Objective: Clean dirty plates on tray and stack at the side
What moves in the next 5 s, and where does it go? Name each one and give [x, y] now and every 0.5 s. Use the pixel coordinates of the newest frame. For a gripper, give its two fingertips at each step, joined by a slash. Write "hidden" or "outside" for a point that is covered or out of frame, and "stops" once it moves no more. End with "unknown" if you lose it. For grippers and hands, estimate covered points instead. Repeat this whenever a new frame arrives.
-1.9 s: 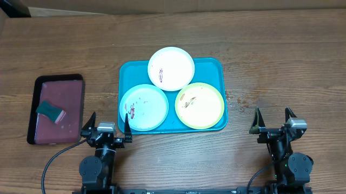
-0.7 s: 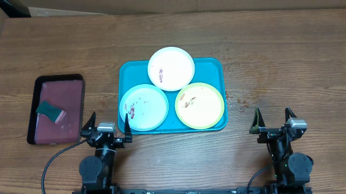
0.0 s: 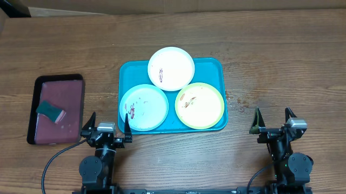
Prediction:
robot's left gripper: [96, 113]/[125, 114] [96, 113]/[125, 114] [100, 112]/[128, 113] [104, 104]/[131, 112] [91, 99]/[120, 95] [54, 86]/[82, 73] [54, 106]/[75, 85] [53, 121]/[65, 97] [40, 116]/[51, 92] [45, 122]/[57, 100] [53, 117]/[54, 113]

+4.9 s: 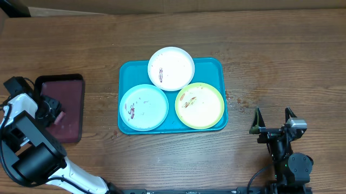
green and pink sponge: [51, 112] [51, 113] [51, 113] [51, 113] [51, 114] [52, 114] [53, 115] [54, 116] [55, 116] [49, 117] [36, 92]
robot's left gripper: [51, 119]/[56, 110] [43, 125]/[56, 103] [48, 113]/[48, 112] [50, 126]/[60, 109] [51, 122]/[58, 111] [44, 120]/[50, 112] [49, 118]/[53, 113] [48, 120]/[57, 107] [52, 125]/[61, 112] [50, 121]/[51, 121] [39, 89]/[39, 89]

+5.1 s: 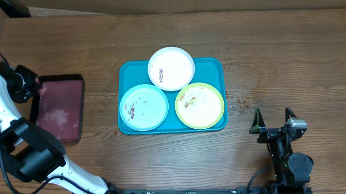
green and pink sponge: [34, 87] [45, 97] [57, 106] [66, 113] [66, 114] [59, 108] [42, 94] [32, 85] [27, 80] [23, 78] [24, 80]
robot's left gripper: [41, 87]/[41, 87] [67, 103]/[67, 103] [55, 118]/[68, 100] [63, 123]/[75, 104] [64, 118]/[73, 104] [68, 116]/[70, 112] [55, 102]/[55, 102] [33, 84]/[33, 83] [35, 86]/[35, 85] [31, 77]/[31, 77] [22, 74]/[22, 74]

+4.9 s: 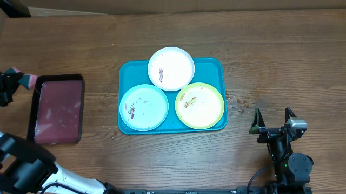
green and pink sponge: [21, 78] [36, 88] [50, 99] [24, 87] [29, 87] [66, 88] [128, 92] [146, 96] [145, 94] [135, 94] [132, 92]
robot's left gripper: [24, 75]/[23, 75] [22, 64]/[22, 64] [53, 97]/[53, 97] [25, 84]/[25, 84] [46, 100]/[46, 100] [66, 73]/[66, 73] [142, 93]/[142, 93] [146, 93]/[146, 93] [146, 92]/[146, 92] [132, 94]/[132, 94] [136, 92]/[136, 91]
robot's right gripper: [257, 108]/[286, 108] [257, 108]/[286, 108] [257, 108]/[286, 108] [257, 108]/[286, 108] [257, 108]/[286, 108] [257, 108]/[286, 108] [257, 108]/[286, 108] [257, 108]/[286, 108] [263, 111]/[299, 101] [262, 72]/[298, 60] [201, 49]/[220, 50]

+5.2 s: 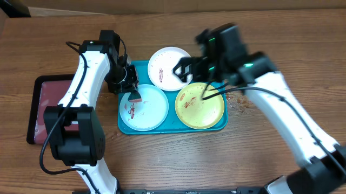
green and pink sponge: [133, 92] [133, 92] [133, 93] [133, 94] [141, 108] [143, 112] [144, 113] [132, 113] [126, 86] [145, 102] [113, 102]
robot's left gripper: [136, 90]/[136, 90] [136, 90]/[136, 90] [136, 90]/[136, 90] [136, 93]/[136, 93] [141, 107]/[146, 106] [138, 110]/[151, 106] [141, 112]/[147, 110] [128, 112]/[128, 112] [122, 85]/[122, 85] [142, 101]/[142, 101] [111, 105]/[111, 105]
robot's right gripper: [173, 74]/[196, 73] [159, 91]/[173, 88] [161, 101]/[174, 98] [167, 101]/[168, 100] [167, 100]/[167, 100] [167, 101]/[167, 101] [167, 101]/[167, 100] [167, 101]/[167, 101] [165, 103]/[165, 103] [164, 103]/[164, 103] [162, 102]/[162, 102]

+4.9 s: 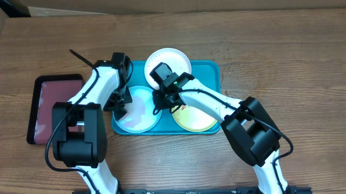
green and pink sponge: [120, 109] [86, 77] [55, 95] [58, 104] [59, 103] [59, 103] [60, 102] [62, 101] [66, 99] [73, 97] [99, 89]
light blue plate: [137, 109] [136, 94] [140, 76] [133, 76] [147, 58] [241, 36] [244, 53] [248, 66] stops
white plate: [168, 70] [168, 70] [168, 70] [168, 70] [168, 70] [168, 70] [168, 70] [168, 70] [168, 70] [165, 73] [155, 85]
robot's left gripper: [114, 109]/[114, 109] [82, 72]/[82, 72] [54, 96]/[54, 96] [56, 103]/[57, 103] [57, 102]/[57, 102] [58, 102]/[58, 101] [59, 101]/[59, 100] [60, 100]/[60, 99] [65, 97]/[66, 97] [66, 97]/[66, 97] [85, 87]/[85, 87]
robot's right gripper: [162, 103]/[162, 103] [160, 83]/[160, 83] [155, 61]/[155, 61] [138, 62]/[138, 62] [177, 49]/[177, 49] [264, 46]/[264, 46] [268, 70]/[274, 73] [225, 65]/[241, 71] [184, 65]/[202, 65] [186, 71]/[193, 71] [179, 78]/[179, 78]

